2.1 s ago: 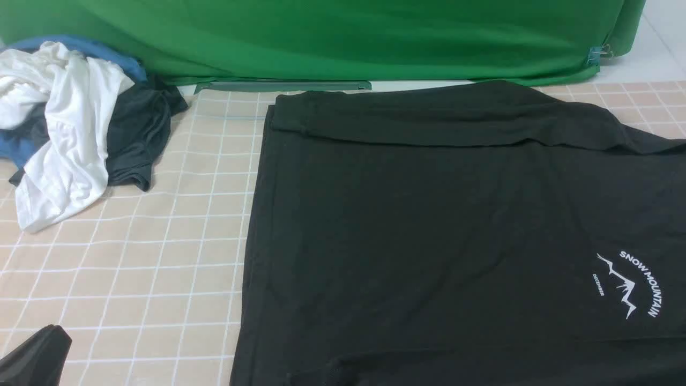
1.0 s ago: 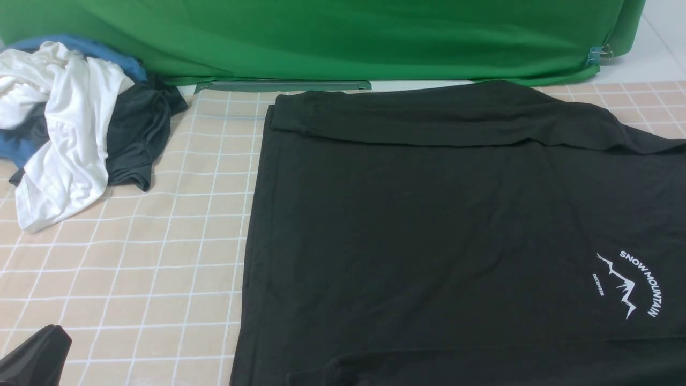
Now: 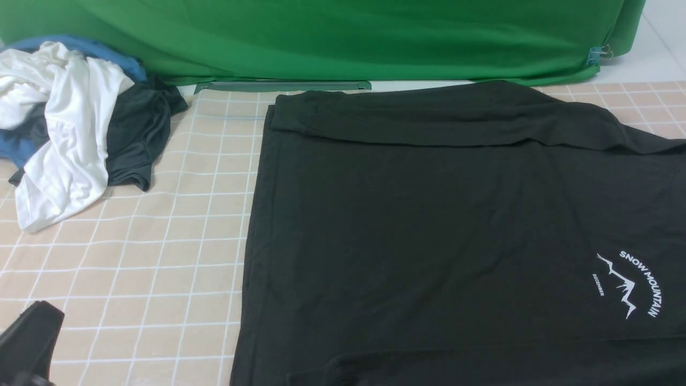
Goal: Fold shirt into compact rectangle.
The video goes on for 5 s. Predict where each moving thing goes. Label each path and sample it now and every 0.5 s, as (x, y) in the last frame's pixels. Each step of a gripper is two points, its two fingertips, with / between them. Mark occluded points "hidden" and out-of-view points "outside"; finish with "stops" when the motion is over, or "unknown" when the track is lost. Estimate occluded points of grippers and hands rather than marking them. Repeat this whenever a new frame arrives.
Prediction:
black long-sleeve shirt: (474, 244) (474, 244) (474, 244) (474, 244) (474, 244) (474, 244) (474, 244) (474, 244) (470, 241) (465, 237) (459, 232)
robot's left gripper: (44, 316)/(46, 316) (19, 291)/(18, 290) (91, 271)/(93, 270) outside (293, 381)/(304, 381) (275, 381)/outside (295, 383)/outside outside (316, 315)/(319, 316) (283, 165)/(285, 165) (290, 163)/(292, 162)

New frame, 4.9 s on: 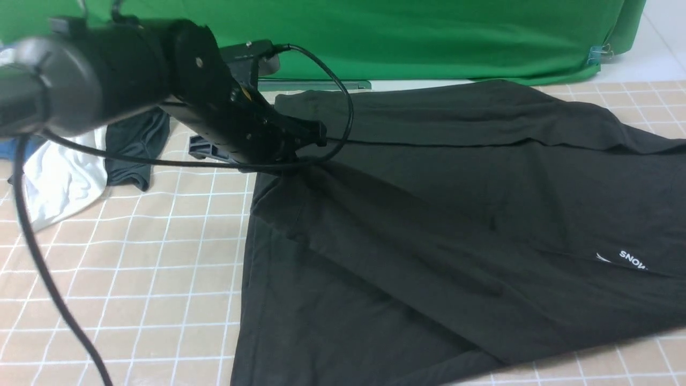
robot's left gripper: (288, 167)/(290, 167) (299, 141)/(301, 141) (287, 147)/(312, 144) (258, 98)/(296, 84) (289, 143)/(319, 128) (301, 131)/(326, 114) (299, 124)/(312, 115) (274, 120)/(305, 106) (276, 121)/(305, 107) (291, 118)/(295, 116) (295, 97)/(296, 96)

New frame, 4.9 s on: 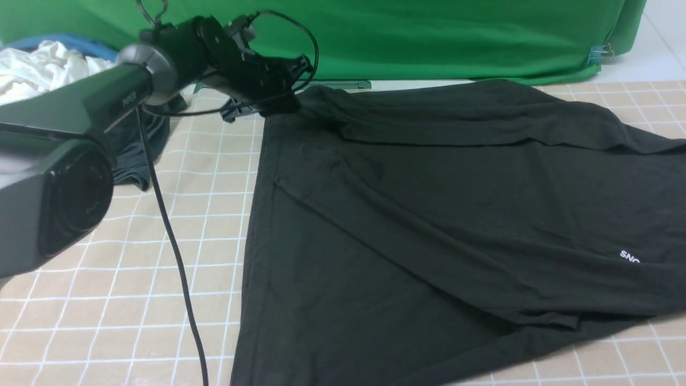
black long-sleeve shirt: (454, 228) (454, 228) (454, 228) (454, 228) (454, 228) (454, 228) (454, 228) (452, 230) (445, 233) (443, 236) (443, 239)
robot's left gripper: (295, 103)/(296, 103) (292, 88)/(293, 88) (284, 91)/(285, 91) (282, 133)/(299, 125) (283, 144)/(311, 130) (308, 134)/(334, 118) (312, 112)/(333, 99) (319, 112)/(321, 111) (321, 31)/(324, 28) (303, 132)/(306, 131) (277, 254)/(282, 253)

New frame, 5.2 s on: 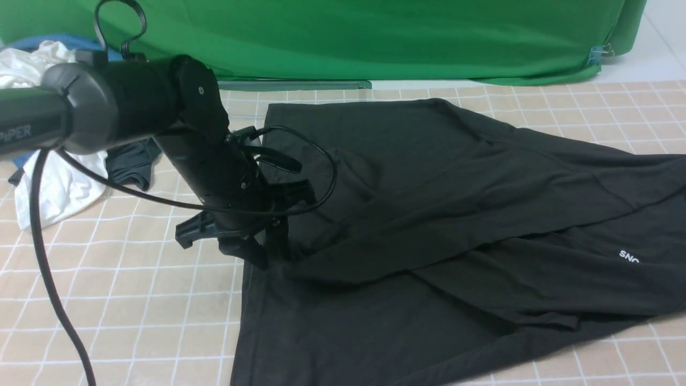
robot's left gripper: (269, 261)/(286, 256) (241, 241)/(291, 231) (286, 221)/(302, 218) (272, 283)/(273, 283) (248, 320)/(266, 318) outside outside outside (235, 376)/(238, 376) (210, 385)/(212, 384) (202, 382)/(204, 382)

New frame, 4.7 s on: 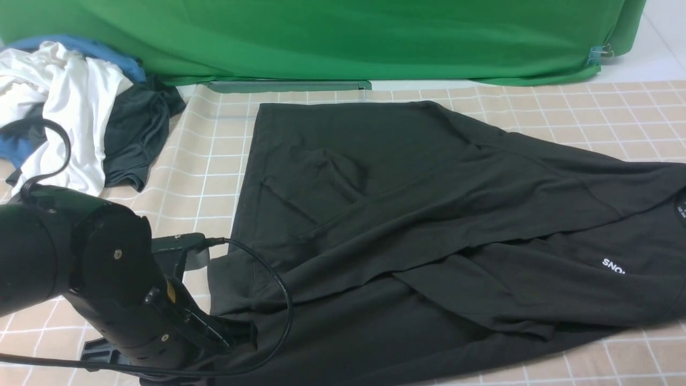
black long-sleeve shirt: (431, 244) (431, 244) (430, 244) (444, 257) (458, 269) (463, 274) (463, 274) (464, 274) (467, 267) (468, 241) (469, 211)
robot's left gripper: (202, 382)/(205, 382) (202, 382)/(204, 382) (202, 379)/(205, 379) (161, 369)/(163, 369) outside outside outside outside outside (294, 247)/(296, 246) (290, 138)/(292, 138)
robot's right gripper: outside (656, 298)/outside (663, 305)/(670, 308) outside outside outside outside outside outside outside outside

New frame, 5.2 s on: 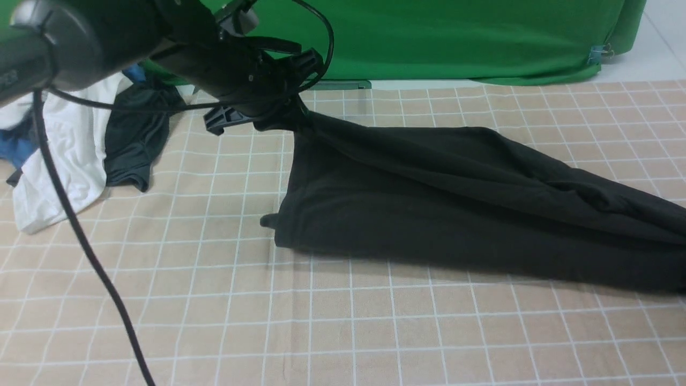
black long-sleeve shirt: (472, 202) (467, 191) (465, 189) (464, 189) (465, 187) (467, 184) (469, 180) stops
robot's left gripper: (301, 121)/(303, 120) (293, 110)/(294, 109) (291, 119)/(292, 118) (290, 119)/(291, 118) (290, 119)/(292, 118) (293, 84)/(294, 83) (288, 101)/(296, 97) (259, 68)/(296, 51) (273, 62)/(274, 62) (275, 63)/(276, 63) (333, 158)/(334, 158)
robot's right gripper: outside outside (670, 154)/outside (533, 149)/(568, 146) (532, 167)/(546, 165) (541, 112)/(544, 112) (521, 109)/(533, 109) (541, 91)/(546, 91) (470, 160)/(471, 160) (474, 87)/(476, 87) (548, 49)/(550, 49)

